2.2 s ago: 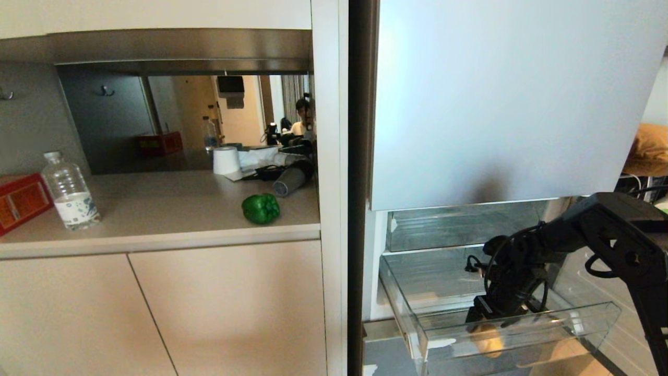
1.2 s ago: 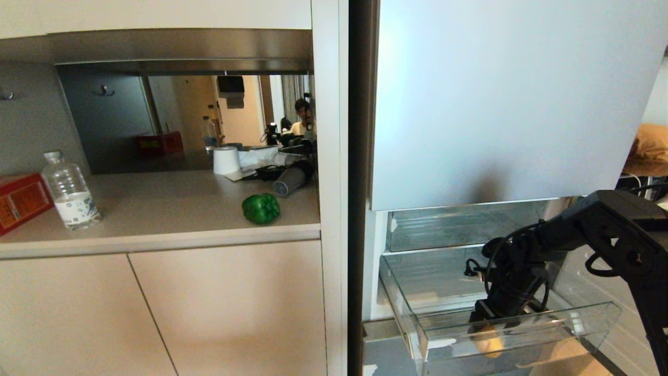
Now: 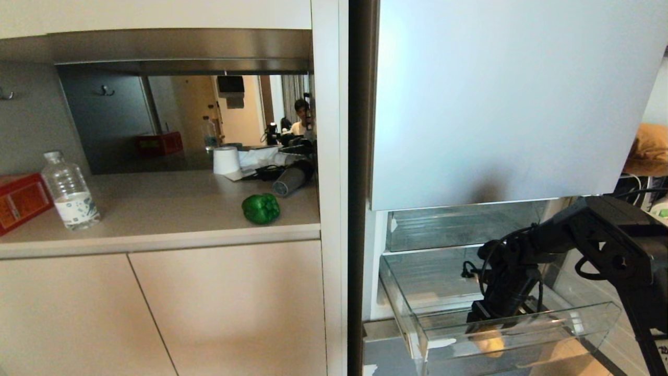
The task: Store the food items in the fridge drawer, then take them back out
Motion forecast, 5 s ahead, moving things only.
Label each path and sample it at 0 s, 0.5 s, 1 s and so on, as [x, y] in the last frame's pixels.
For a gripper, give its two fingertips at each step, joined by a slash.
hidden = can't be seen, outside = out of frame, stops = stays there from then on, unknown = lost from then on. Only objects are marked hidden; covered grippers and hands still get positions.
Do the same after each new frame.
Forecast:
yellow-brown potato: [487, 341] [488, 341] [493, 340] [495, 334] [491, 323] [487, 312] [481, 304] [478, 296] [486, 287] [504, 281] [529, 280]
robot's right gripper: [471, 336]/[507, 332] [472, 338]/[508, 334] [475, 339]/[508, 334] [482, 339]/[503, 336] [483, 329]/[504, 326] [476, 311]/[496, 308] [469, 306]/[488, 303] [469, 297]/[489, 293] [475, 287]/[496, 283] [489, 277]/[513, 275] [517, 276]/[545, 274]

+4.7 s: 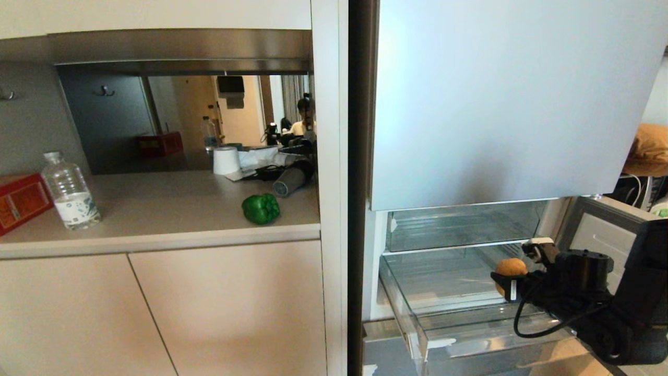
yellow-brown potato: [511, 279] [537, 281] [550, 280] [547, 278] [539, 279] [529, 281] [498, 241] [484, 217] [486, 203] [488, 191] [496, 194]
clear plastic fridge drawer: [488, 312] [488, 312] [503, 317] [565, 341] hidden hidden hidden hidden hidden hidden hidden
robot's right gripper: [498, 276]/[524, 275] [526, 276]/[556, 275] [535, 276]/[566, 275] [530, 277]/[561, 274] [526, 278]/[557, 274] [513, 279]/[543, 272] [482, 240]/[512, 232] [469, 215]/[499, 209] [468, 204]/[499, 197] [476, 190]/[506, 184] [481, 184]/[511, 183]

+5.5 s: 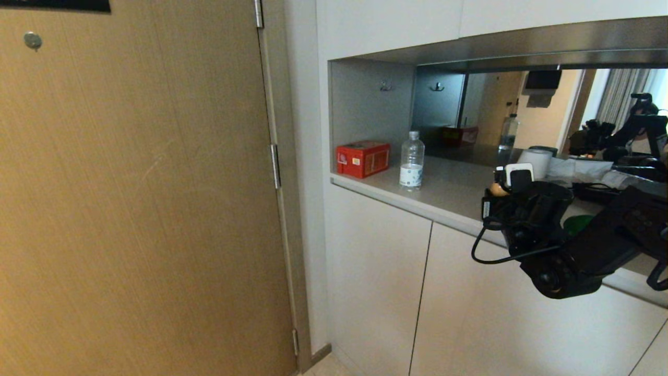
yellow-brown potato: [504, 197] [508, 201] [513, 205] [515, 208] [515, 209] [515, 210] [515, 211] [517, 213] stops
robot's right gripper: [495, 190]/[525, 189] [500, 197]/[529, 196] [508, 197]/[538, 196] [509, 198]/[538, 197] [509, 198]/[537, 198] [505, 201]/[541, 200] [502, 198]/[547, 197] [505, 190]/[555, 189] [507, 185]/[560, 184] [507, 187]/[561, 187] [510, 187]/[564, 187]

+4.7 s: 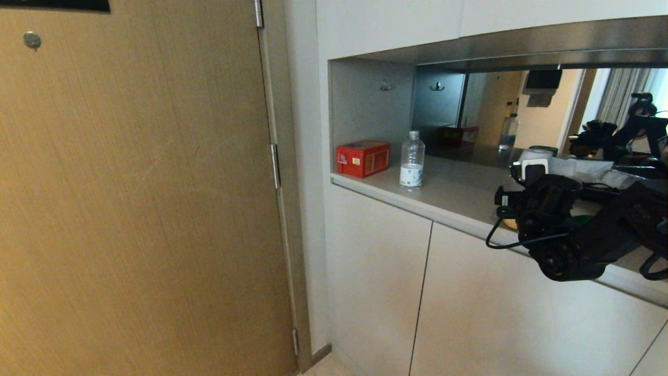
robot's right gripper: [508, 187]/[562, 187] [511, 189]/[567, 188] [529, 175]/[592, 174] [578, 181]/[597, 181] [612, 212]/[614, 212] [644, 245]/[645, 245] [658, 276]/[660, 276] [666, 359]/[667, 358] outside outside outside

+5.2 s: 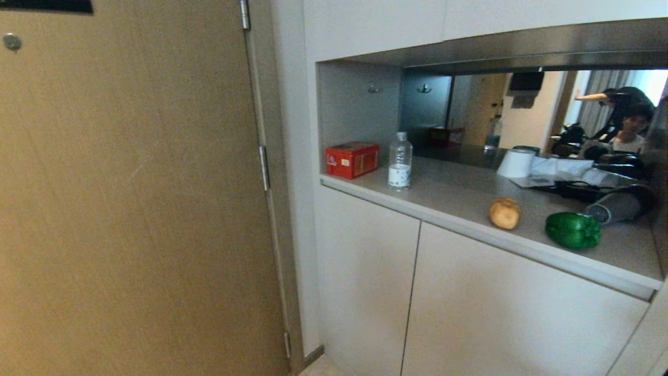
yellow-brown potato: [505, 214] [414, 210] [322, 207] [231, 211] [189, 217] stops
clear plastic fridge drawer: hidden hidden hidden [512, 322] [472, 310] [472, 310] [472, 310] [472, 310] [472, 310] [467, 304] [460, 293]
robot's right gripper: outside outside outside outside outside outside outside [549, 367]/[550, 367] [529, 352]/[530, 352] [509, 326]/[510, 326] [492, 304]/[493, 304]

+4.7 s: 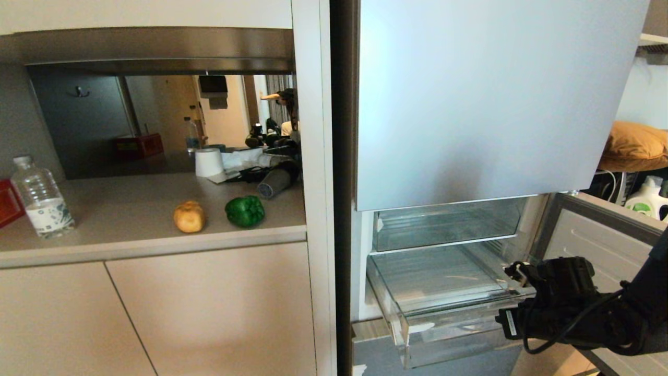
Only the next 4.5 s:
clear plastic fridge drawer: [466, 302] [457, 289] [449, 279] [447, 276] [447, 276] [447, 276] [447, 276] [447, 275] [444, 272] [441, 268]
robot's right gripper: [505, 321]/[505, 321] [486, 297]/[487, 297] [474, 284]/[474, 284] [470, 282]/[471, 282] [478, 293]/[479, 293] [475, 292]/[475, 292] [473, 291]/[473, 291] [463, 284]/[464, 284] [453, 275]/[454, 275] [448, 272]/[449, 272]

